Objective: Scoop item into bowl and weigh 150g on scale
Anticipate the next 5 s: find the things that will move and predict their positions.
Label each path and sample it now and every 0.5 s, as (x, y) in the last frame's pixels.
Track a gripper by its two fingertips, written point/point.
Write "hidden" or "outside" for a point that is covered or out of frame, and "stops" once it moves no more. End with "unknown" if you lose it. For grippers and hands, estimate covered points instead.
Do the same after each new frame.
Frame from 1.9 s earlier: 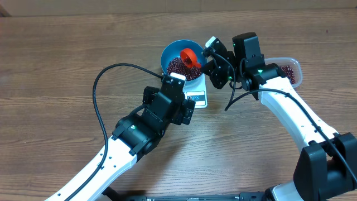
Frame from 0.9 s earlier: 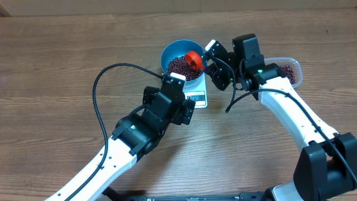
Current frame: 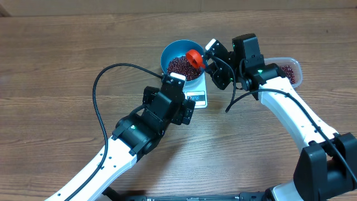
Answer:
orange scoop with blue handle: (197, 61) (197, 61) (198, 60) (199, 60) (206, 59) (226, 51) (237, 46) (213, 52) (192, 63) (191, 65) (189, 66)
robot's right gripper: (208, 69)/(208, 69) (208, 69)/(208, 69) (208, 68)/(208, 68) (208, 68)/(208, 68) (209, 69)/(209, 69) (240, 58)/(240, 58) (242, 59)/(242, 59) (217, 62)/(217, 62) (200, 70)/(200, 70) (200, 72)/(200, 72) (191, 77)/(191, 77)

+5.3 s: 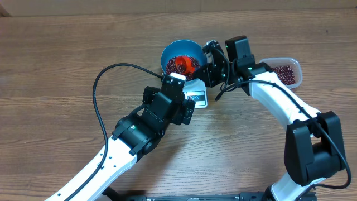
orange scoop with blue handle: (187, 67) (189, 65) (189, 65) (189, 64) (192, 65) (194, 63) (194, 62) (194, 63) (196, 62) (197, 58) (197, 59)
robot's right gripper: (197, 73)/(197, 73) (199, 67)/(199, 67) (201, 73)/(201, 73) (201, 73)/(201, 73) (203, 71)/(204, 71) (205, 69)/(205, 69) (205, 69)/(205, 69) (205, 69)/(205, 69) (207, 69)/(207, 69) stops

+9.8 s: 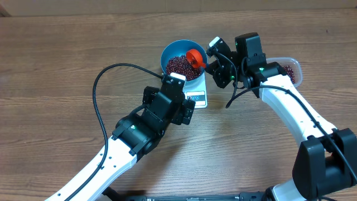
orange scoop with blue handle: (197, 61) (198, 62) (198, 60) (198, 60) (198, 60) (197, 60) (225, 49) (268, 51) (285, 60) (285, 62) (294, 65)
robot's right gripper: (208, 68)/(208, 68) (208, 70)/(208, 70) (208, 67)/(208, 67) (208, 68)/(208, 68) (208, 68)/(208, 68) (206, 68)/(206, 68) (233, 59)/(233, 59) (274, 64)/(274, 64) (293, 74)/(293, 74) (288, 75)/(288, 75) (294, 76)/(294, 76)

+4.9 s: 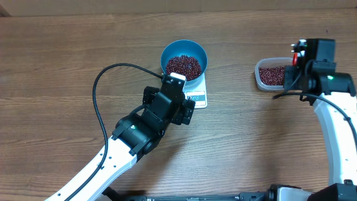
orange scoop with blue handle: (297, 62) (284, 75) (276, 82) stops
robot's right gripper: (295, 76)/(295, 76) (280, 80)/(280, 80) (271, 86)/(280, 92) (272, 94)/(290, 104) (267, 92)/(294, 98) (278, 89)/(310, 91) stops

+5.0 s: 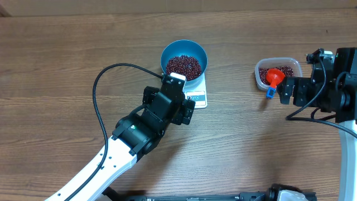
robot's left gripper: (159, 91)/(188, 100) (159, 91)/(188, 100) (159, 91)/(188, 100) (163, 95)/(190, 104) (165, 114)/(190, 115) (165, 115)/(190, 113) (165, 115)/(190, 113) (164, 115)/(190, 113) (164, 115)/(190, 113) (168, 115)/(194, 113) (168, 109)/(194, 108)

